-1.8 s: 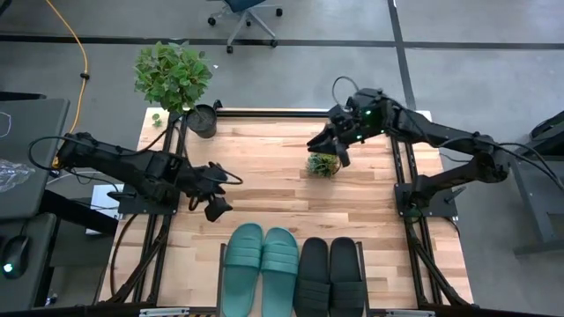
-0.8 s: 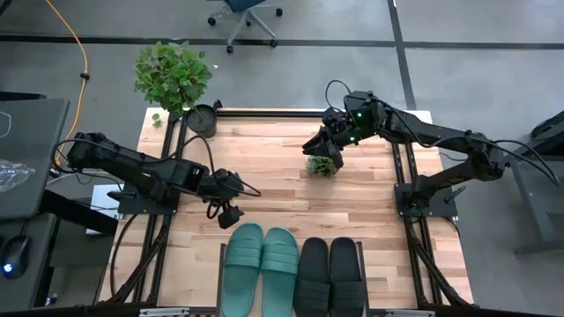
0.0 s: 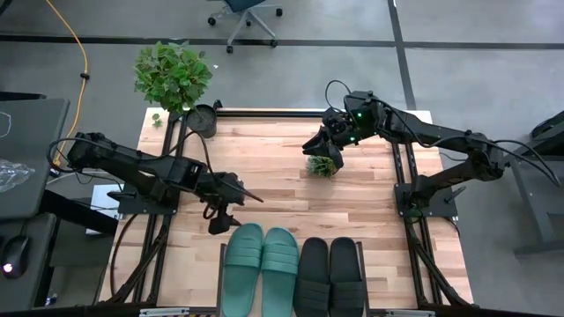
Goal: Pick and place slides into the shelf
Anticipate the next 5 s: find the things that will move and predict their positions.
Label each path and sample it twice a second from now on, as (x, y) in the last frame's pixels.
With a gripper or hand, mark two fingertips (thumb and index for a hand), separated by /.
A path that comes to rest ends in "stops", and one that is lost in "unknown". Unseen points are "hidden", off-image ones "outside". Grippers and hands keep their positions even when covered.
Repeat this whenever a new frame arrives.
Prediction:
robot's left gripper: (243, 205)/(240, 224) (245, 199)/(244, 219) (246, 203)/(244, 222) (246, 209)/(242, 228) (247, 211)/(242, 230) (247, 207)/(242, 226) (248, 170)/(247, 189) (218, 126)/(225, 146) (194, 111)/(205, 129) (175, 108)/(187, 125) (178, 118)/(189, 134)
robot's right gripper: (303, 152)/(303, 148) (303, 152)/(303, 148) (303, 151)/(302, 147) (303, 151)/(302, 147) (303, 151)/(302, 147) (303, 151)/(302, 147) (312, 140)/(311, 136) (360, 118)/(359, 117) (381, 123)/(381, 123) (373, 130)/(373, 130) (364, 138)/(364, 138)

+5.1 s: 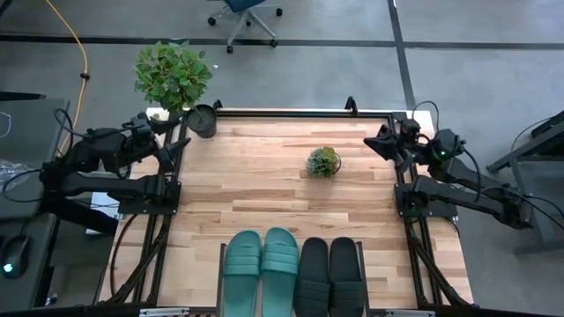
robot's left gripper: (181, 121)/(191, 137) (185, 124)/(193, 139) (186, 126)/(194, 141) (188, 129)/(195, 145) (188, 129)/(195, 145) (188, 129)/(195, 146) (188, 133)/(195, 150) stops
robot's right gripper: (362, 139)/(362, 139) (362, 141)/(362, 141) (361, 152)/(361, 152) (352, 171)/(352, 171) (349, 174)/(349, 174) (351, 177)/(351, 177) (344, 186)/(344, 186) (344, 192)/(344, 192) (346, 193)/(346, 193) (348, 185)/(348, 185) (353, 179)/(353, 179)

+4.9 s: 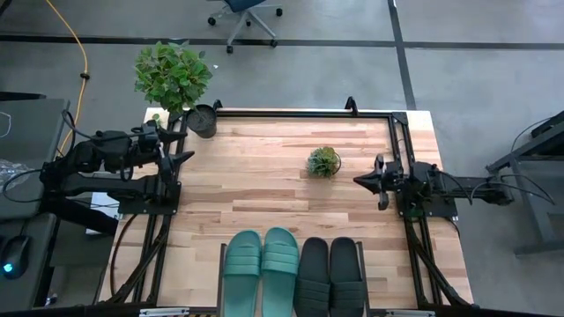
robot's left gripper: (189, 135)/(195, 152) (188, 137)/(195, 154) (188, 137)/(195, 154) (188, 131)/(195, 147) (196, 148)/(200, 174) (196, 164)/(200, 188) (211, 178)/(211, 200) (220, 185)/(217, 206) (222, 178)/(221, 198) stops

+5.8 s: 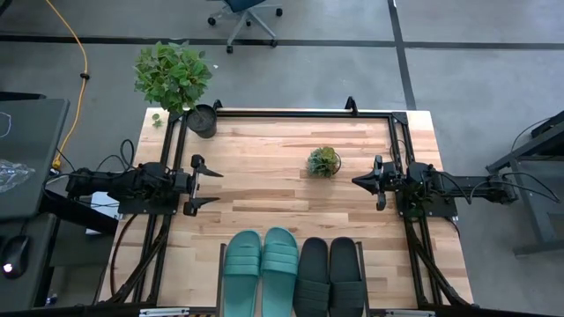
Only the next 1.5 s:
human hand: outside (0, 286)/(2, 270) (0, 267)/(4, 247) (0, 263)/(8, 246)

